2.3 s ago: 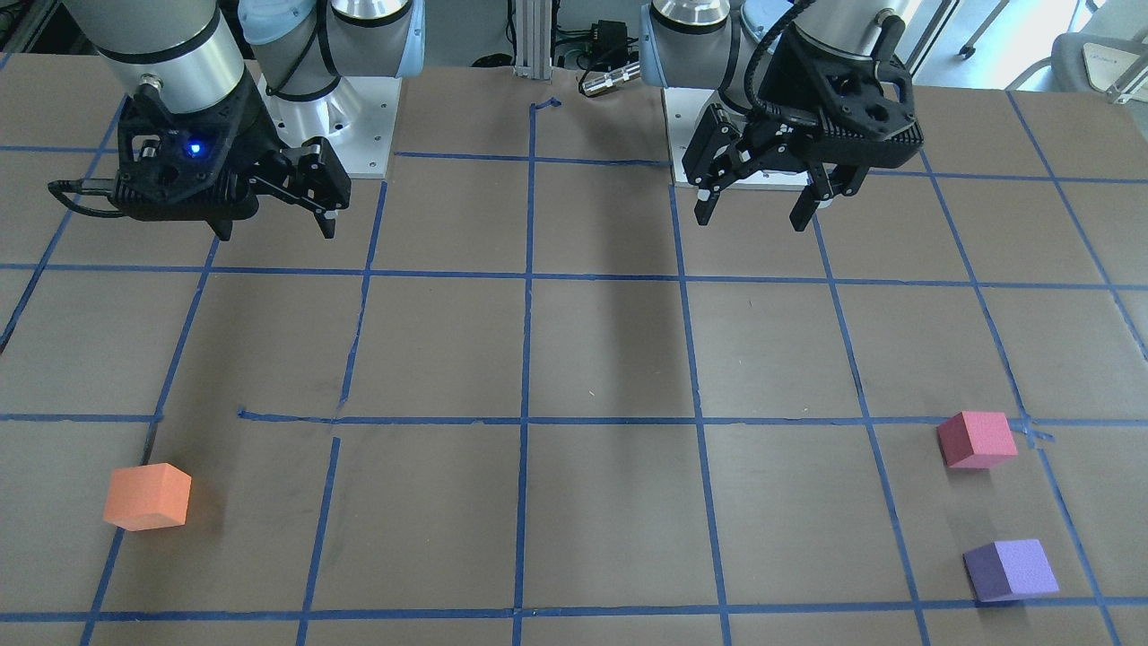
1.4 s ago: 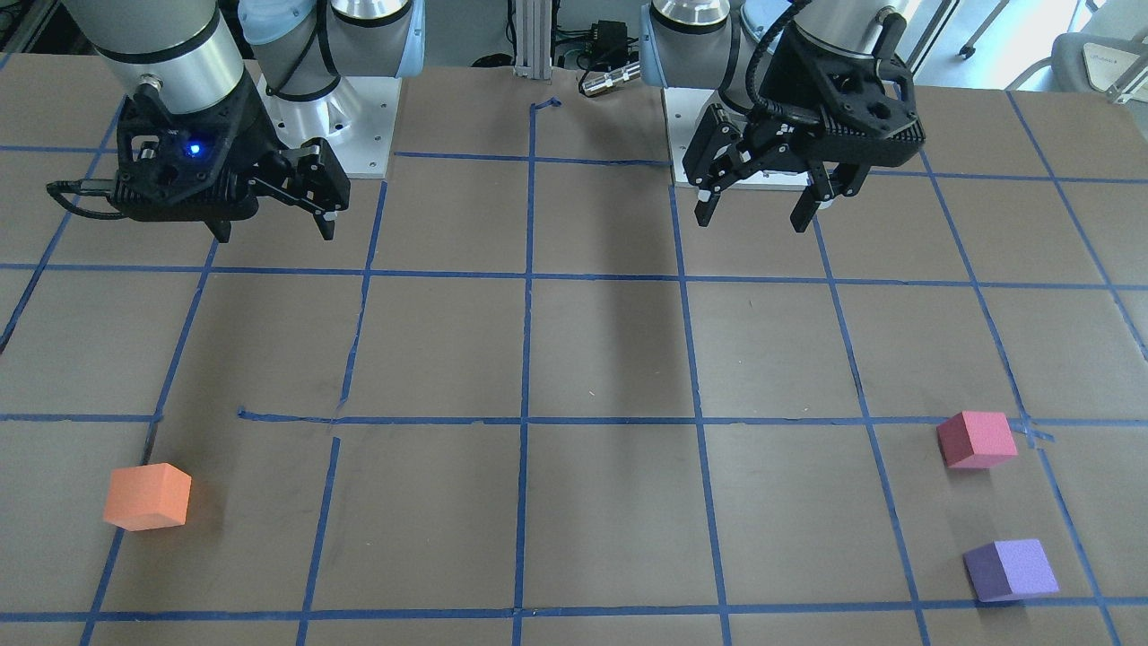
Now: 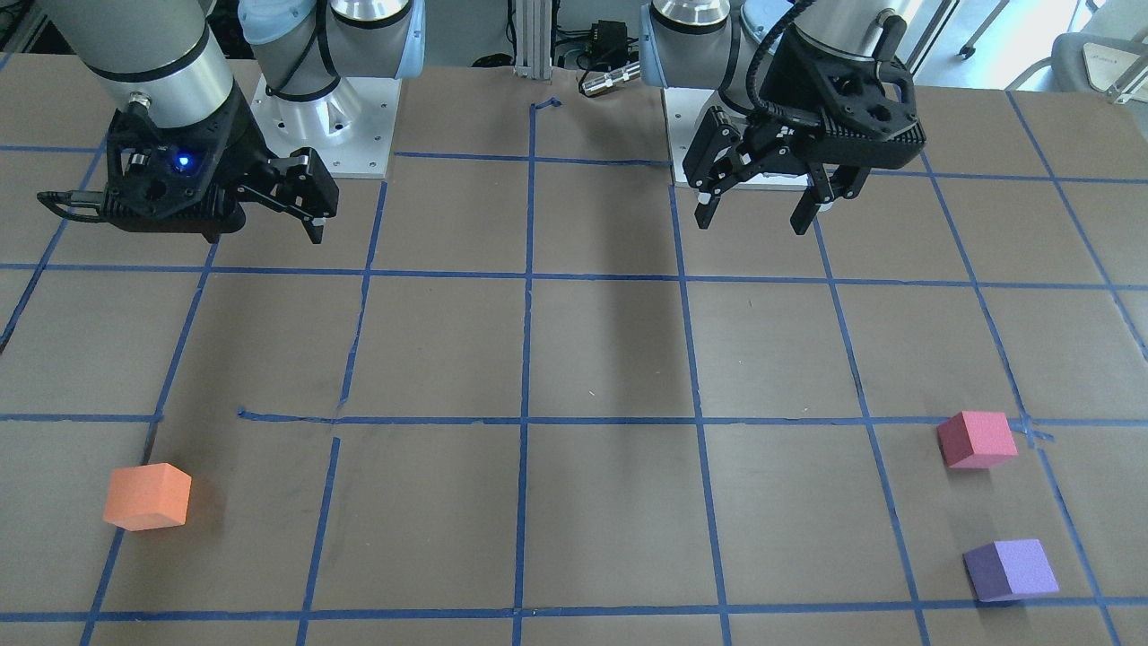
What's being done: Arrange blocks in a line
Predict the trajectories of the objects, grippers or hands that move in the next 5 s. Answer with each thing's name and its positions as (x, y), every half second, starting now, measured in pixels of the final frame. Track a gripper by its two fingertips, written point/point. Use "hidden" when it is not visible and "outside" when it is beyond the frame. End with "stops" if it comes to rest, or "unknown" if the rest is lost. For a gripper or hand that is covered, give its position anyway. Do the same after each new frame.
orange block: (147, 497) (147, 497) (147, 497) (147, 497) (147, 497) (147, 497) (147, 497) (147, 497) (147, 497) (147, 497) (193, 495)
robot's right gripper: (316, 237)/(222, 236) (294, 248)/(200, 246) (210, 273)/(112, 275) (147, 340)/(49, 347) (139, 411)/(44, 429) (150, 467)/(63, 487) (163, 491)/(81, 510) (171, 493)/(91, 512) (179, 494)/(102, 513) (184, 496)/(114, 513) (168, 502)/(118, 514)

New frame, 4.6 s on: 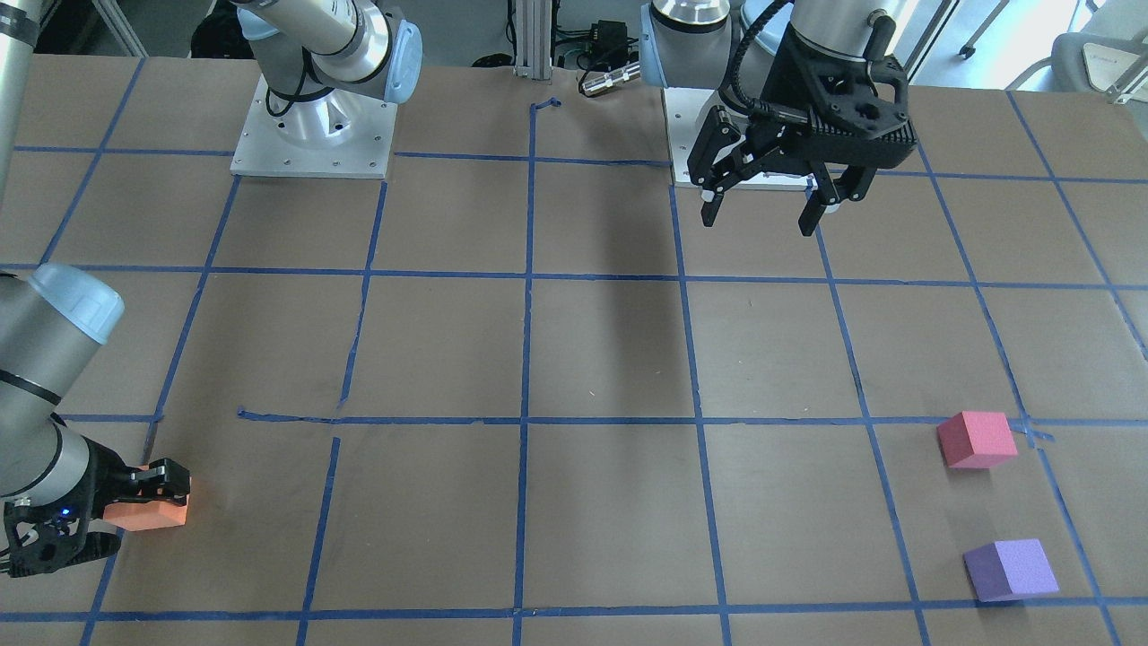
orange block: (147, 497) (213, 494) (278, 491) (344, 488) (453, 490) (490, 498) (519, 507) (548, 516) stops
robot's right gripper: (181, 498)/(120, 513) (163, 502)/(111, 513) (208, 496)/(154, 504) (365, 486)/(313, 486) (481, 484)/(432, 483) (552, 507)/(505, 511) (571, 518)/(525, 523) (572, 519)/(527, 524) (583, 515)/(517, 522) (583, 503)/(509, 510) (492, 444)/(404, 449)

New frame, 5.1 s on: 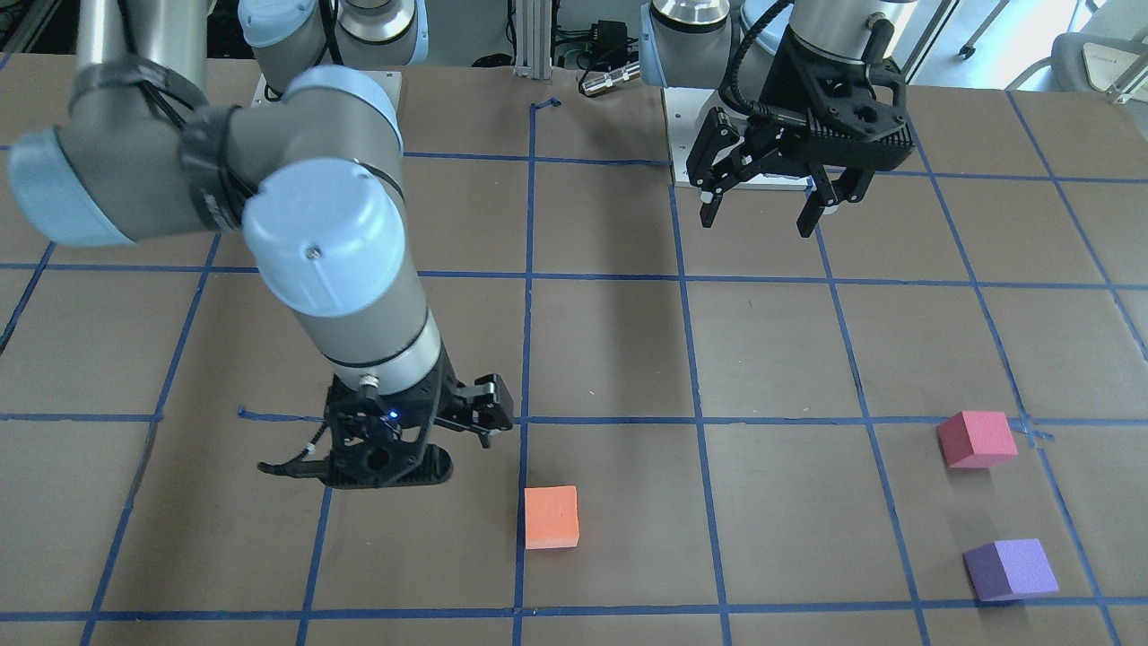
orange block: (551, 517) (551, 517) (551, 517) (551, 517) (551, 517) (551, 517) (601, 517) (792, 517) (972, 516) (987, 508) (1003, 500)
robot's left gripper: (798, 234)/(709, 225) (793, 280)/(702, 270) (696, 401)/(612, 394) (614, 464)/(538, 464) (588, 505)/(516, 505) (575, 527)/(510, 526) (595, 537)/(551, 535) (793, 547)/(745, 545) (984, 528)/(938, 523) (1041, 521)/(997, 514) (1029, 513)/(988, 506)
robot's right gripper: (474, 431)/(385, 437) (315, 321)/(219, 330) (270, 265)/(172, 269) (271, 247)/(172, 250) (290, 224)/(193, 230) (291, 218)/(195, 224) (290, 214)/(194, 220) stops

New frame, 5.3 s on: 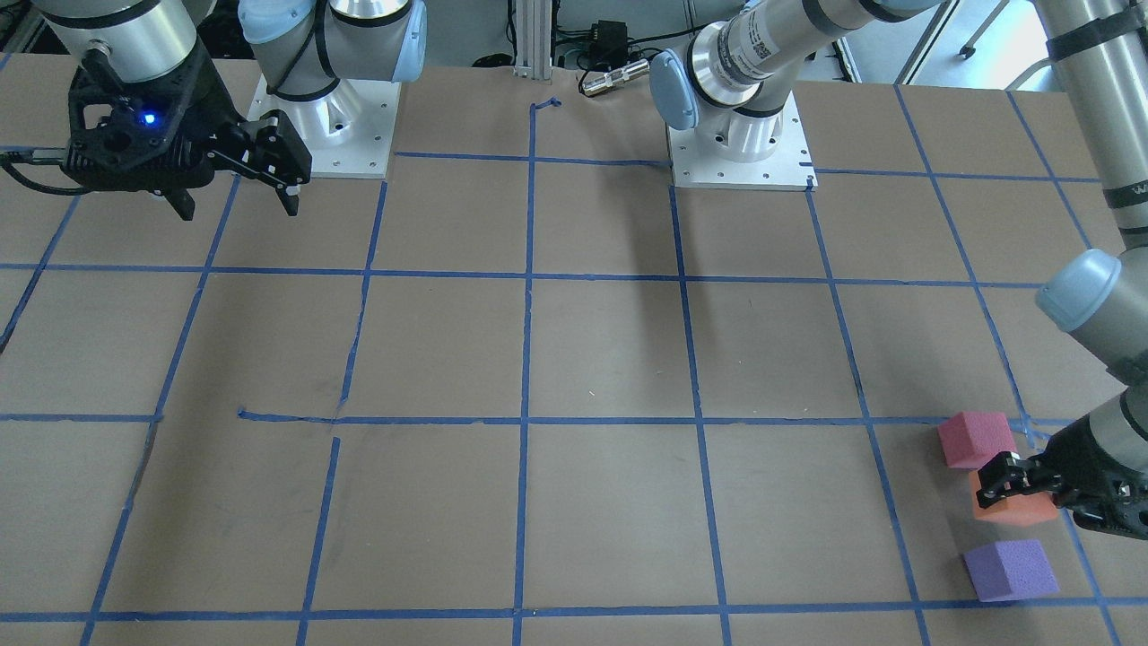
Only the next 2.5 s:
orange block: (1013, 495) (999, 493) (987, 492) stops
robot's left gripper: (1020, 511)/(981, 505) (1009, 512)/(972, 508) (996, 506)/(958, 501) (1025, 479)/(965, 471) (961, 347)/(881, 340) (793, 256)/(710, 260)

